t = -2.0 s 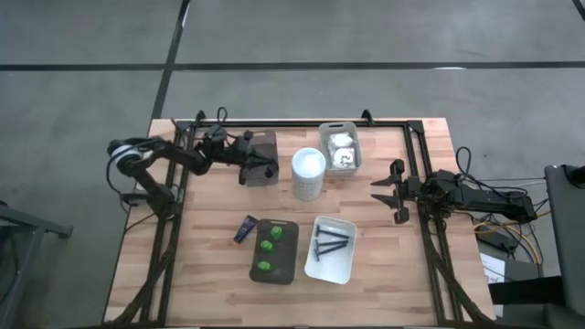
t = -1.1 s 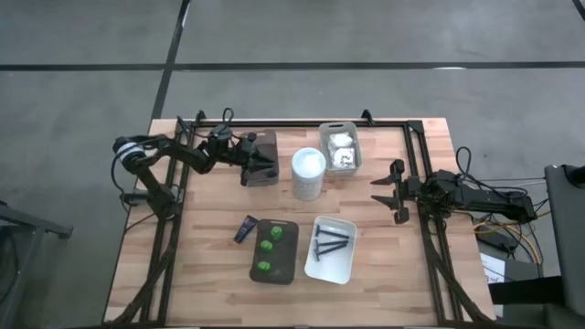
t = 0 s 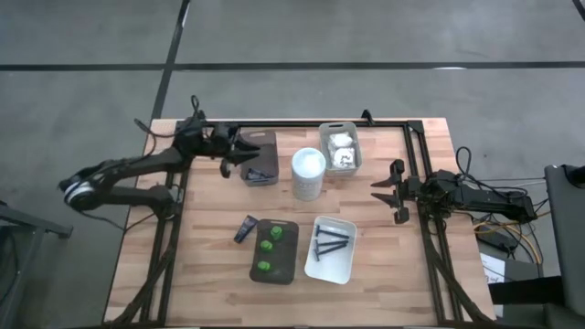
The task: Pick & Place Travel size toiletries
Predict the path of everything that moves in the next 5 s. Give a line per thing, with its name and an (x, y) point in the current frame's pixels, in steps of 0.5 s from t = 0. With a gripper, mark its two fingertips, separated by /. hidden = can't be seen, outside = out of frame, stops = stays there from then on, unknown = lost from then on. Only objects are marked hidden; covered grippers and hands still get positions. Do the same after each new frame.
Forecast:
robot's left gripper: (259, 145)/(258, 151) (243, 164)/(241, 166) (232, 189)/(233, 189) (238, 197)/(240, 199) (239, 222)/(241, 224) (242, 221)/(248, 227) (248, 223)/(254, 231) (244, 224)/(250, 233) (238, 221)/(244, 231) (238, 229)/(241, 234) (240, 226)/(242, 230)

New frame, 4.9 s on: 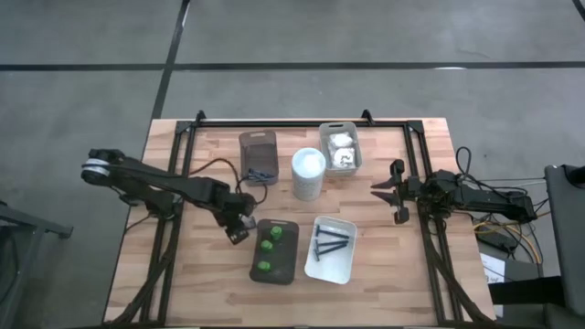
dark blue toiletry tube: (244, 227) (245, 214) (249, 187) (256, 168) (264, 157) (264, 155) (264, 158) (263, 161) stops
robot's left gripper: (240, 227)/(242, 232) (241, 215)/(244, 219) (247, 192)/(250, 196) (250, 161)/(253, 164) (262, 155)/(264, 160) (266, 146)/(267, 151) (259, 154)/(260, 160) (260, 158)/(261, 163) (260, 156)/(261, 165) (256, 152)/(258, 162) (257, 131)/(261, 141)

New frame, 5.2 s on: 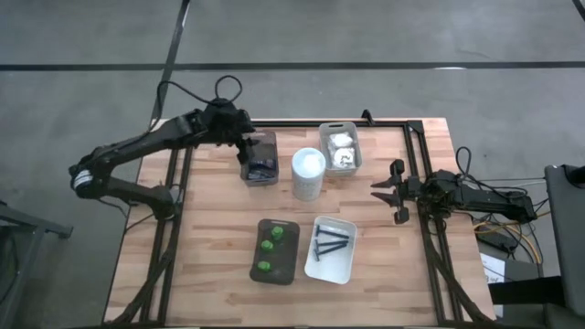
robot's left gripper: (254, 128)/(259, 138) (259, 147)/(259, 158) (227, 146)/(230, 155) (219, 155)/(221, 165) (226, 167)/(227, 177) (228, 181)/(227, 192) (231, 183)/(231, 194) (234, 186)/(234, 197) stops

